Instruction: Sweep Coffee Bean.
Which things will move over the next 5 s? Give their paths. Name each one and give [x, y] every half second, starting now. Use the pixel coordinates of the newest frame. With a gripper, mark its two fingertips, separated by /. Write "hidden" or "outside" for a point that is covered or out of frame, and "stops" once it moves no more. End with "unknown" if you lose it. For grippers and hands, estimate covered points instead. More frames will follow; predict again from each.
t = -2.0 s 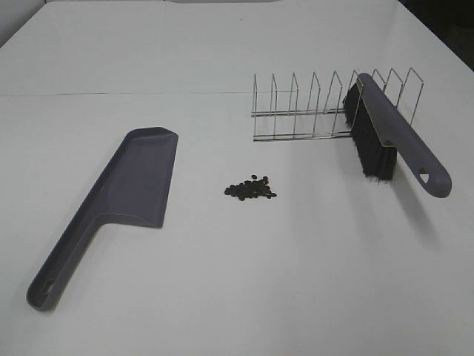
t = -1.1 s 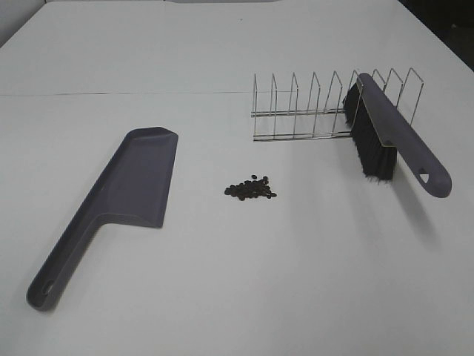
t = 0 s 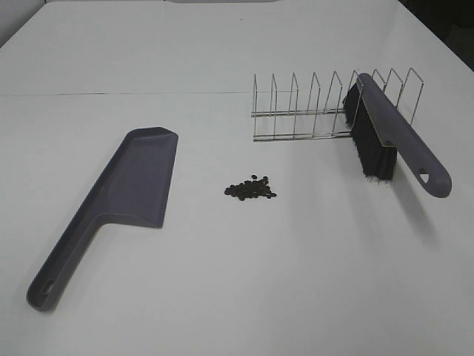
grey dustpan: [116, 202] [116, 202] [116, 202] [116, 202] [116, 202] [116, 202] [116, 202] [116, 202] [116, 202] [113, 199] [107, 196]
left gripper: outside outside outside outside outside outside [2, 210]/[61, 217] [21, 235]/[94, 244] [37, 241]/[97, 249] [54, 240]/[89, 247] [50, 237]/[77, 244]

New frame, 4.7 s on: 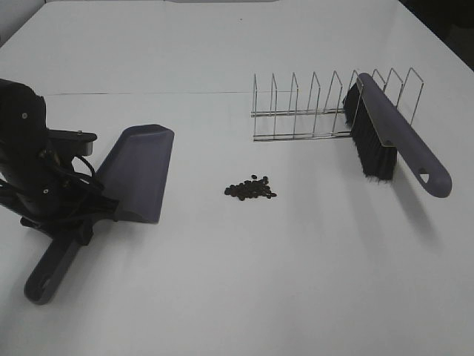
grey dustpan: [112, 197] [104, 195] [97, 193] [99, 191] [100, 189] [101, 189] [100, 192] [99, 194] [99, 195] [95, 200] [98, 201]
grey brush with black bristles: [390, 134] [390, 134] [390, 134] [390, 134] [390, 134] [390, 134] [390, 134] [390, 134] [390, 134] [395, 134] [415, 121]
left gripper: [59, 239]/[85, 245] [46, 236]/[72, 243] [35, 234]/[62, 240] [38, 233]/[65, 238] [41, 231]/[69, 237] [42, 231]/[71, 237] [40, 233]/[69, 239] [39, 235]/[67, 241] [38, 236]/[66, 242] [33, 240]/[61, 245] [37, 239]/[65, 245]
right gripper: outside outside outside outside outside [408, 95]/[453, 97] [353, 101]/[411, 101] [347, 135]/[403, 133] [350, 139]/[403, 136] [375, 143]/[399, 138] [390, 128]/[418, 123]

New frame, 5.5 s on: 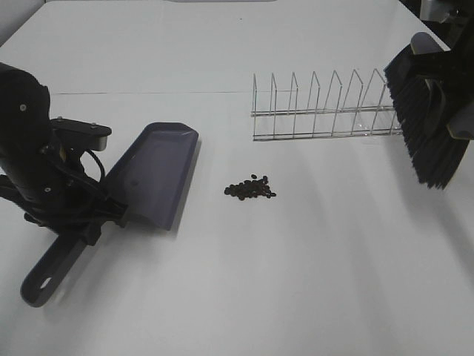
grey dustpan: [126, 198] [138, 205] stops
grey brush with black bristles: [456, 124] [413, 165] [406, 172] [335, 196] [236, 212] [237, 197] [253, 178] [270, 158] [366, 145] [418, 164] [419, 166]
pile of coffee beans: [251, 189] [251, 189] [251, 189] [251, 189] hidden hidden hidden [134, 199] stops
left gripper: [65, 237]/[92, 245] [77, 241]/[102, 252] [78, 240]/[104, 251] stops
right gripper: [430, 135]/[464, 130] [389, 175]/[419, 169] [385, 180]/[413, 174] [318, 205]/[343, 197] [213, 215]/[241, 210] [213, 202]/[241, 196] [230, 185]/[259, 178] [247, 169]/[276, 160] [341, 153]/[371, 146] [396, 176]/[428, 169] [399, 178]/[428, 171]

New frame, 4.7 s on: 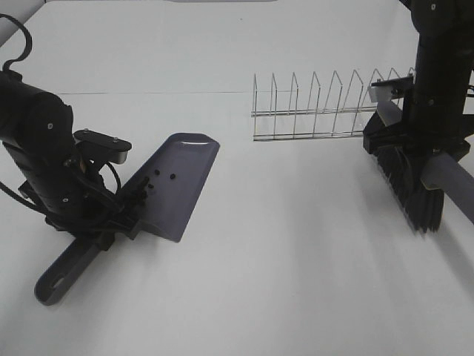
grey brush with black bristles: [430, 176] [409, 157] [391, 134] [388, 130] stops
left gripper: [80, 240]/[106, 250] [81, 241]/[106, 251] [81, 241]/[107, 251] [81, 242]/[107, 252] [81, 242]/[107, 253] [83, 243]/[109, 253] [89, 248]/[116, 255] [91, 246]/[120, 252] [73, 248]/[124, 256] [26, 172]/[82, 179] outside
right gripper: [410, 190]/[441, 182] [389, 168]/[416, 161] [374, 142]/[399, 137] [370, 137]/[394, 133] [366, 130]/[394, 126] [360, 101]/[399, 99] [373, 37]/[417, 40] [413, 36]/[459, 40] [468, 76]/[473, 80] outside outside

